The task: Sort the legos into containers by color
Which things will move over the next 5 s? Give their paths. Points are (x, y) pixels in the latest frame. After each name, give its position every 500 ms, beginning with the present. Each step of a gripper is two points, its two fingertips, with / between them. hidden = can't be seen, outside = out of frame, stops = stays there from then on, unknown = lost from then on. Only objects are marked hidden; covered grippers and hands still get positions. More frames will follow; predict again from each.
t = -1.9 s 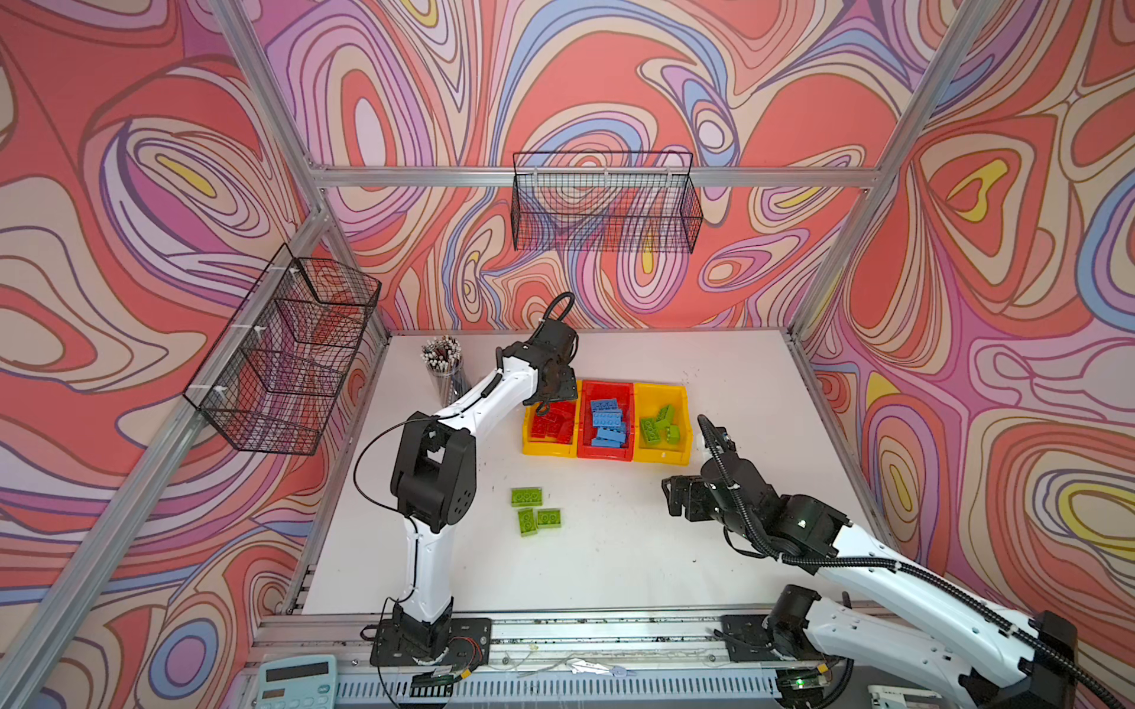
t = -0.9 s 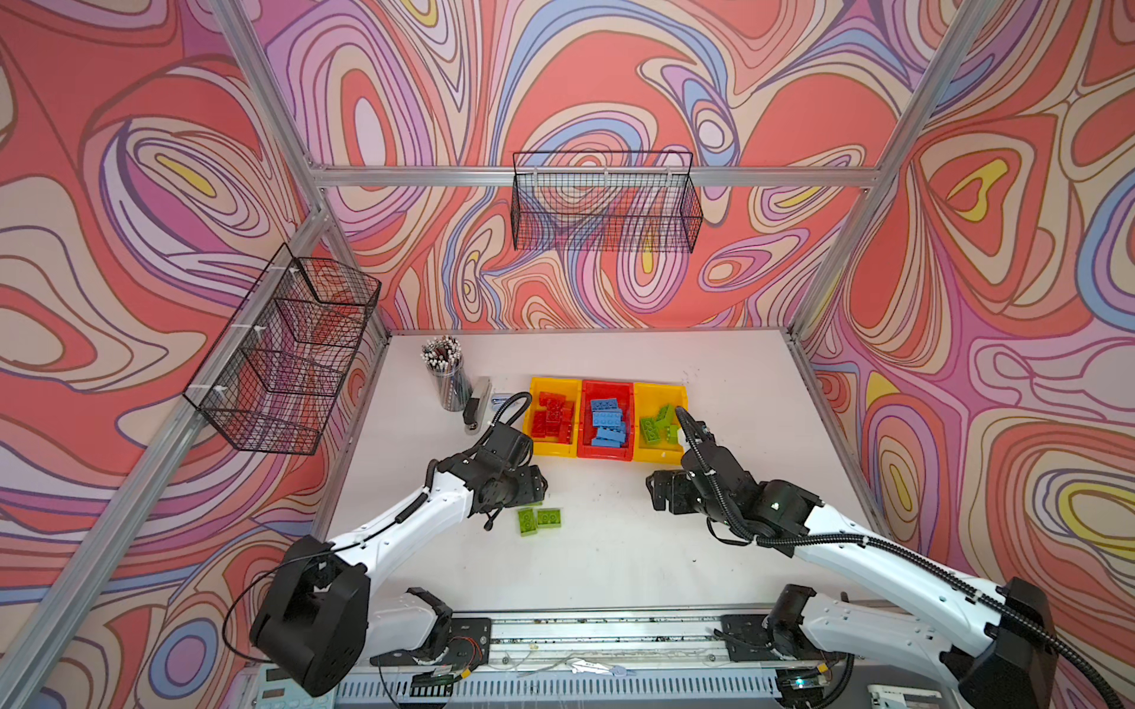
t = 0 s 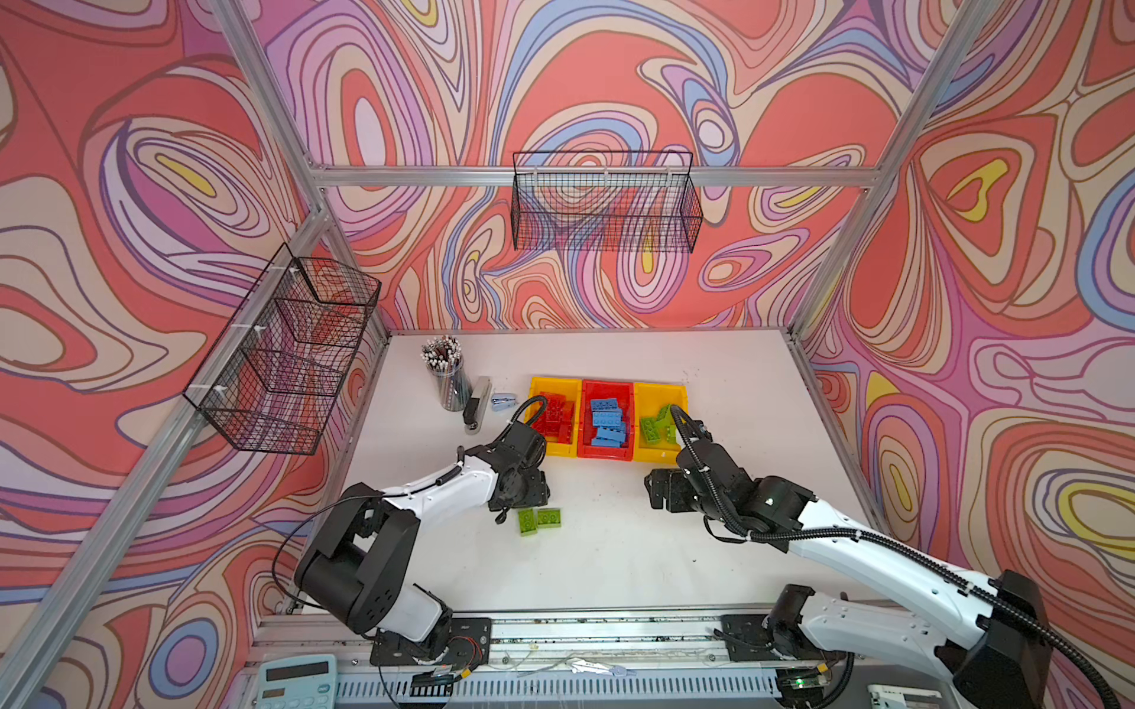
left gripper: (527, 505)/(527, 489) (527, 503)/(527, 489) (572, 468)/(573, 454) (633, 428)/(641, 420) (628, 440)/(642, 437) (583, 478)/(602, 476) (539, 517)/(561, 515) (520, 524)/(540, 520) (515, 527)/(533, 524) (520, 511)/(537, 508) (547, 481)/(563, 478)

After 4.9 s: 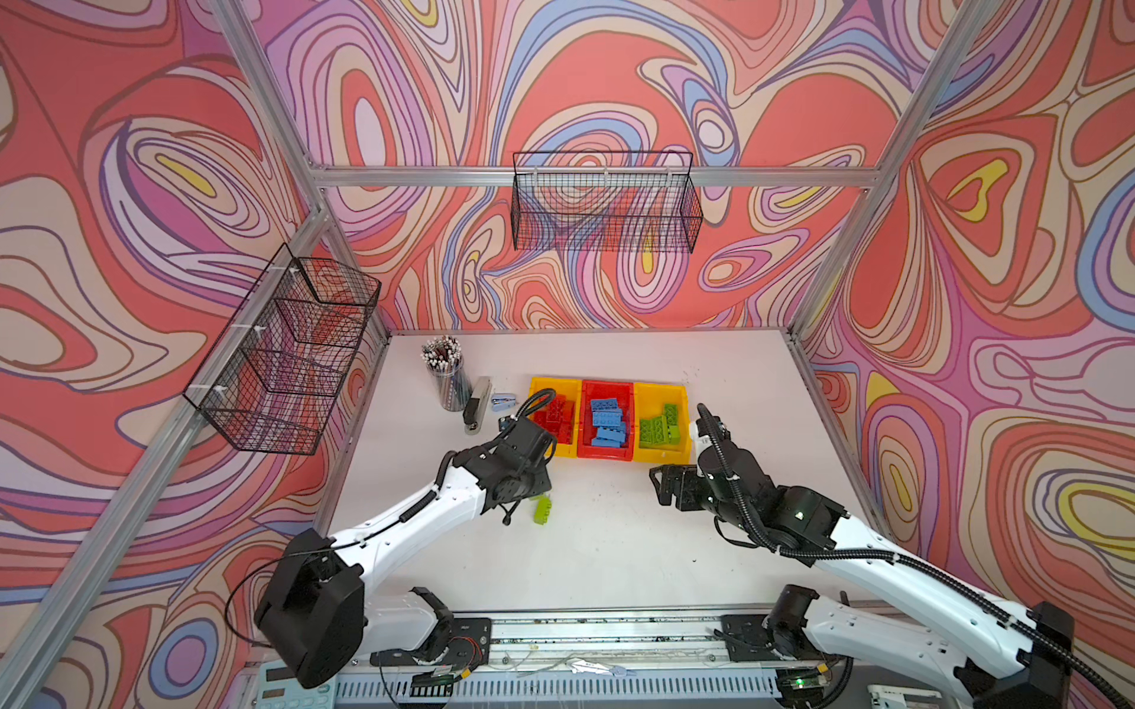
green lego brick: (543, 509) (543, 509) (543, 509) (543, 509) (543, 509) (543, 509) hidden hidden hidden hidden (649, 422)
left gripper: (525, 495)/(541, 491) (638, 426)/(652, 424) (645, 428)/(662, 427) (622, 445)/(641, 444) (541, 514)/(562, 516) (536, 514)/(554, 518) (542, 509)/(556, 513) (590, 468)/(604, 471) (654, 418)/(668, 422) (657, 417)/(674, 422) (644, 412)/(660, 416)
right gripper: (660, 502)/(651, 471) (677, 508)/(668, 476) (686, 511)/(678, 478) (682, 509)/(674, 477) (656, 500)/(647, 470) (653, 498)/(645, 468) (660, 498)/(651, 468) (675, 499)/(666, 467) (687, 503)/(679, 468) stops

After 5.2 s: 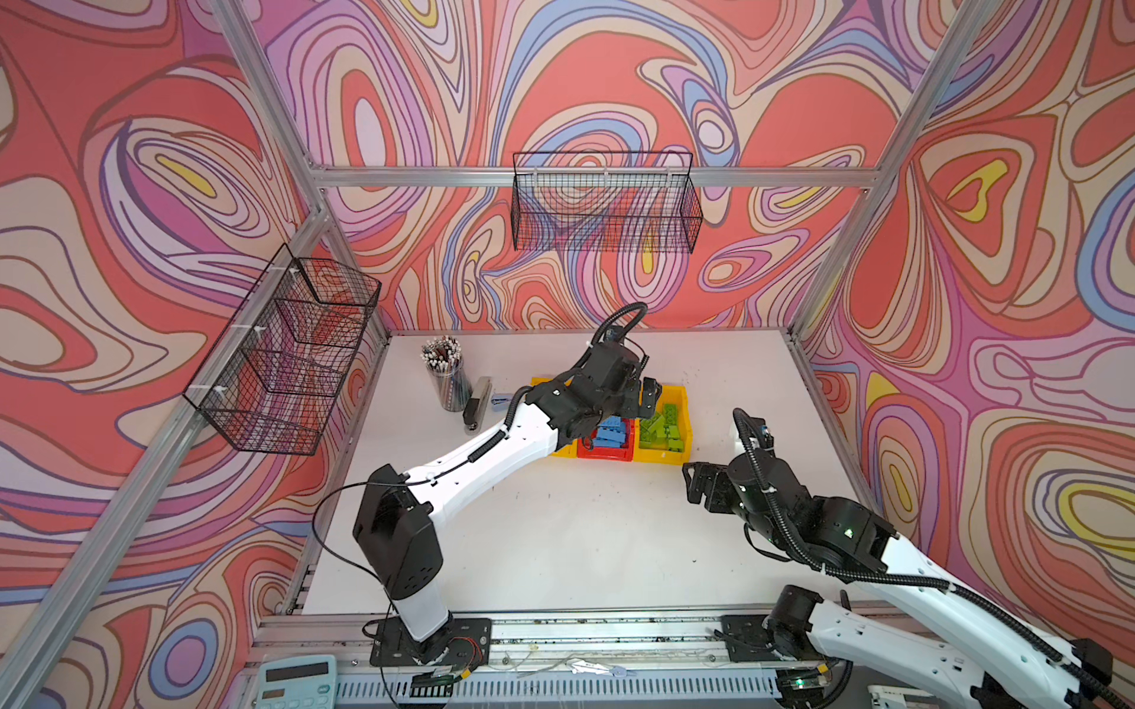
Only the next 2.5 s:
left gripper: (637, 409)/(653, 413) (489, 430)/(546, 431) (419, 457)/(486, 446) (416, 449)/(475, 438) (425, 427)/(475, 421) (431, 413)/(475, 409)
right gripper: (690, 500)/(685, 466) (684, 495)/(683, 462) (723, 458)/(736, 427) (730, 442)/(745, 413) (720, 438)/(730, 410) (713, 436)/(720, 408)

